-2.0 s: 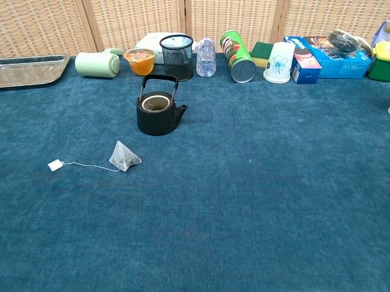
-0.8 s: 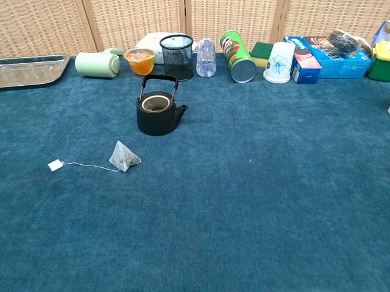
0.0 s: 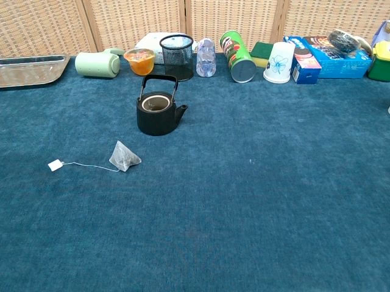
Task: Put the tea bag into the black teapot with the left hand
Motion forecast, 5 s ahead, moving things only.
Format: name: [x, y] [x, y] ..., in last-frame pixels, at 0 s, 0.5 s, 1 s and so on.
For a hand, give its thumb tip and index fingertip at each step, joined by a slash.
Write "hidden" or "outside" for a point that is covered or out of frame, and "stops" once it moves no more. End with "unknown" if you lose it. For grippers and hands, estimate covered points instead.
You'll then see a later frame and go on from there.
black and silver robot hand: outside [21, 140]/[30, 131] [35, 156]/[42, 146] [45, 165]/[52, 157] [49, 167]/[55, 160] [50, 167]/[56, 160] [51, 168]/[55, 161] [52, 169]/[55, 162] [53, 169]/[54, 162] [55, 168]/[56, 163] [59, 165]/[59, 162]

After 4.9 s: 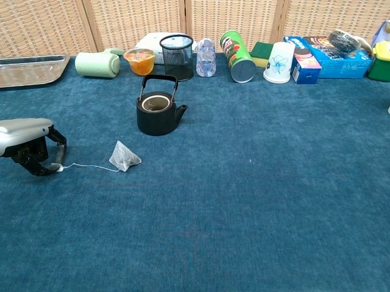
white pyramid tea bag: [124, 157] [124, 157] [125, 153] [122, 153] [97, 128] [105, 111] [123, 99] [143, 99] [154, 86] [153, 94] [153, 95]
black and silver robot hand: [59, 167]/[59, 164] [57, 160]/[57, 158] [44, 131]/[43, 128] [49, 97]/[48, 94] [64, 61]/[63, 58] [84, 32]/[83, 29] [107, 15]/[105, 11] [122, 12]/[120, 8] [133, 12]/[131, 8] [135, 27]/[133, 23] [148, 39]/[146, 36]

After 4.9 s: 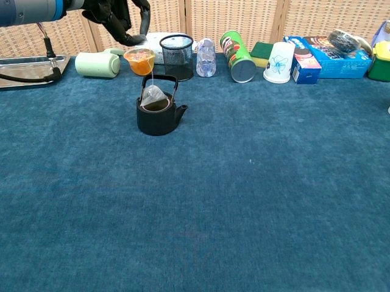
black and silver robot hand: [145, 38]/[143, 35] [158, 44]/[156, 40] [168, 48]/[166, 45] [178, 52]/[175, 48] [167, 58]/[162, 51] [133, 67]/[152, 24] [85, 75]/[113, 19] [94, 79]/[120, 50] [115, 84]/[140, 82] [132, 96]/[153, 96] [129, 102]/[149, 100]

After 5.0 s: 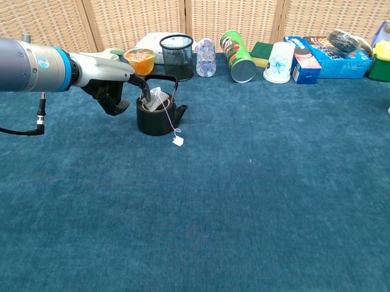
white pyramid tea bag: [155, 99] [155, 99] [155, 99] [155, 99] [155, 100] [155, 102] [155, 103] [154, 105] stops
black and silver robot hand: [129, 102]/[149, 100] [130, 94]/[151, 91] [135, 96]/[155, 92] [134, 102]/[153, 98] [135, 104]/[154, 100] [137, 100]/[156, 96] [132, 94]/[152, 88] [136, 108]/[155, 102] [130, 107]/[150, 101] [101, 72]/[124, 61] outside

